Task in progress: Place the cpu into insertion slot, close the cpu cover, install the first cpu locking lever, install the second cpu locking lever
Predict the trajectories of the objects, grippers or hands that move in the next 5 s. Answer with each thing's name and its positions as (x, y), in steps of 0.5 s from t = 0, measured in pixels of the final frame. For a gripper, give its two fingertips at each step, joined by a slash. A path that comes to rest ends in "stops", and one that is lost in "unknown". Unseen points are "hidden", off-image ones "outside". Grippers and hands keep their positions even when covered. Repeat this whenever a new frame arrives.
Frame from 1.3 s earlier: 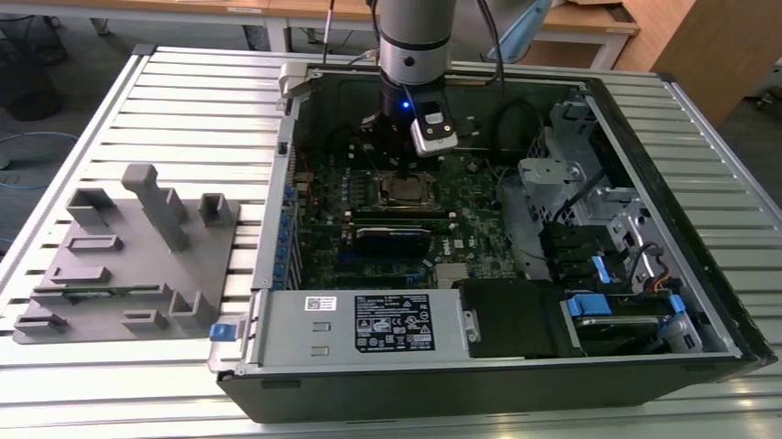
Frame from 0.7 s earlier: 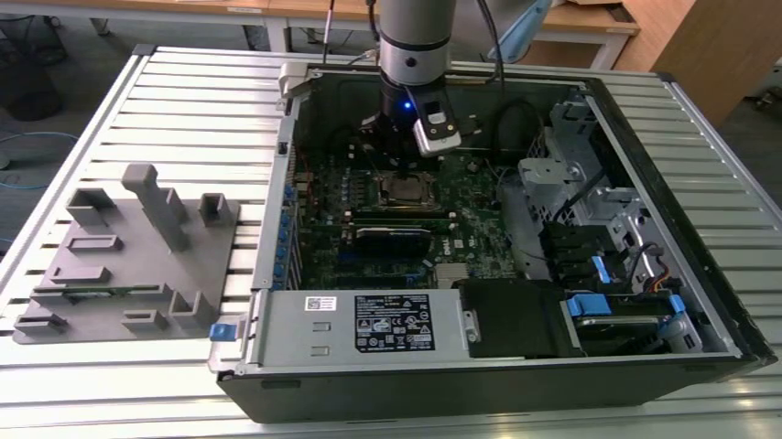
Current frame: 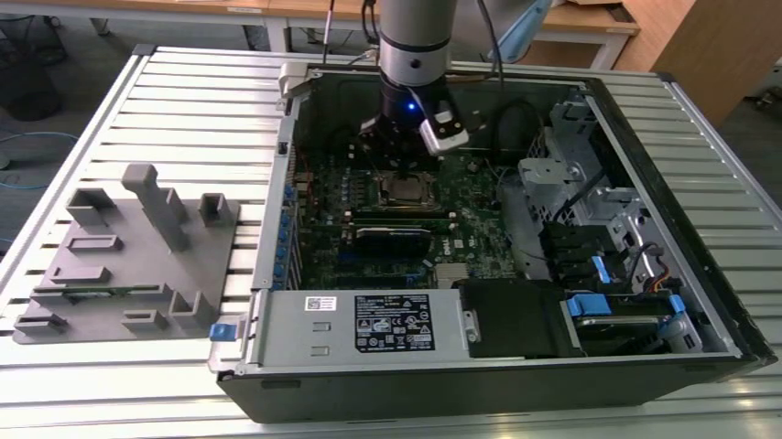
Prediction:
gripper: (404, 186)/(403, 186) (403, 186)/(403, 186) (400, 187)/(400, 187) (398, 190)/(398, 190) (397, 192)/(397, 192) (396, 194)/(396, 194) (394, 194)/(393, 194) stops

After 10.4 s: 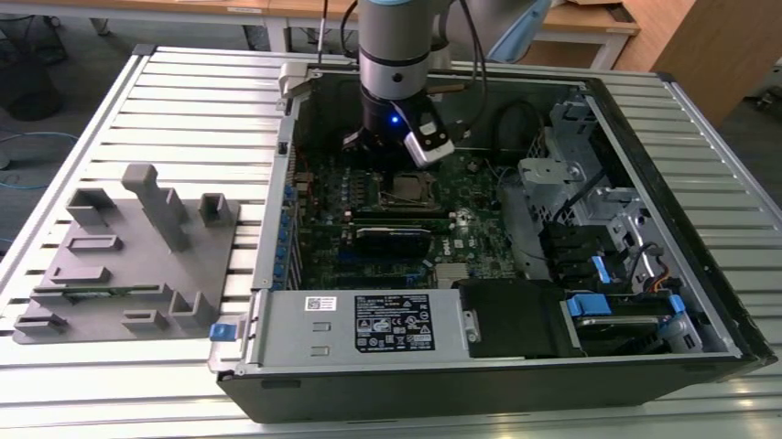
gripper: (389, 197)/(389, 197) (390, 193)/(389, 193) (390, 189)/(390, 189) (390, 189)/(390, 189) (393, 189)/(393, 189) (400, 189)/(400, 189) (408, 189)/(408, 189) stops

